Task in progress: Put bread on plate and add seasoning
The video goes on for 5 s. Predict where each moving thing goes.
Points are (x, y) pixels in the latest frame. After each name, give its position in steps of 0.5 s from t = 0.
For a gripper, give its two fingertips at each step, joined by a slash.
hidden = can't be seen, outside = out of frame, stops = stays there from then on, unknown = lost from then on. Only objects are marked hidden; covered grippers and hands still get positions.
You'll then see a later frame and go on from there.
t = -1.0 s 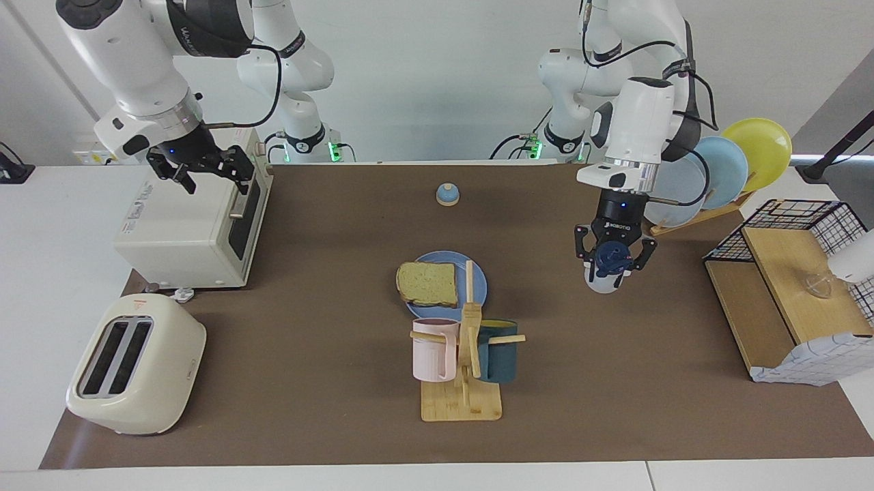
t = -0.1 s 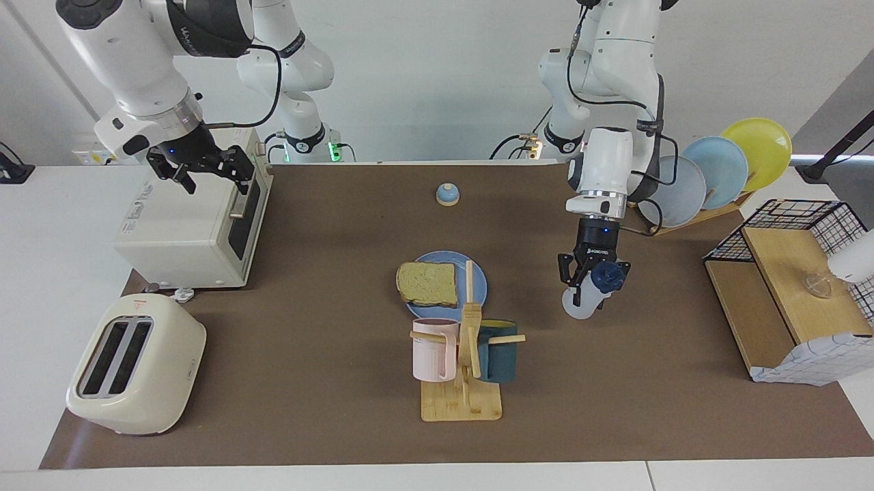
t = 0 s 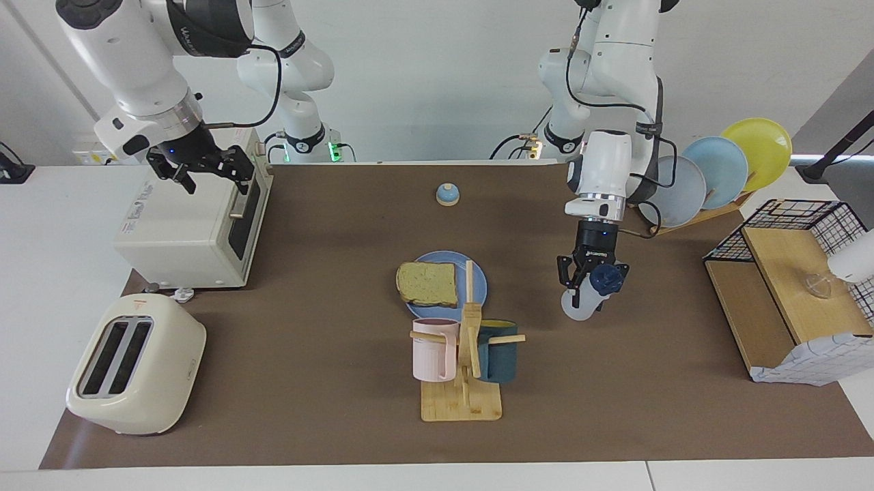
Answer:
seasoning bottle with blue cap: (591, 292) (572, 307) stops
robot's left gripper: (578, 309)/(598, 311) (559, 324)/(577, 327) (559, 327)/(577, 329) (559, 325)/(587, 329) (554, 321)/(593, 325) (553, 316)/(592, 321) (555, 299)/(594, 304) (557, 272)/(595, 277) (550, 249)/(589, 256) (520, 224)/(559, 234) (515, 208)/(558, 218)

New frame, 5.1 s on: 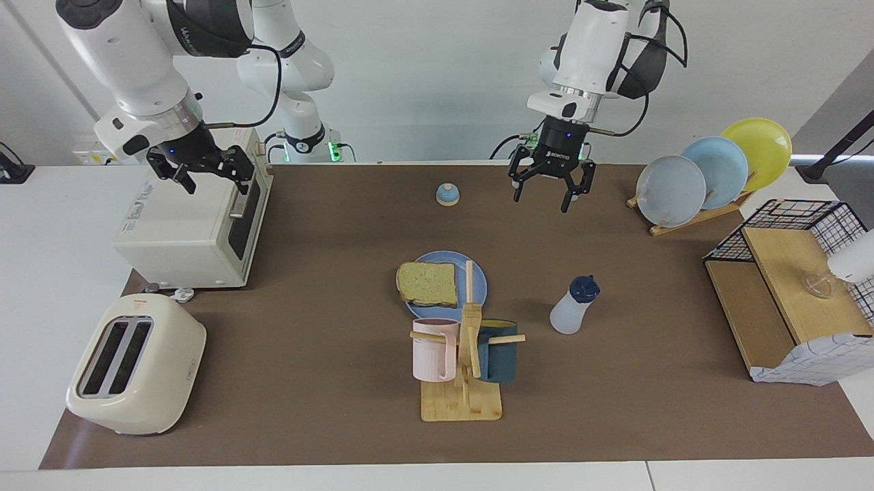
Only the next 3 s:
robot's left gripper: (519, 201)/(562, 211) (586, 180)/(633, 185) (646, 167)/(693, 169) (655, 153)/(701, 155) (658, 171)/(705, 173) (650, 186)/(695, 188) (658, 166)/(705, 169)

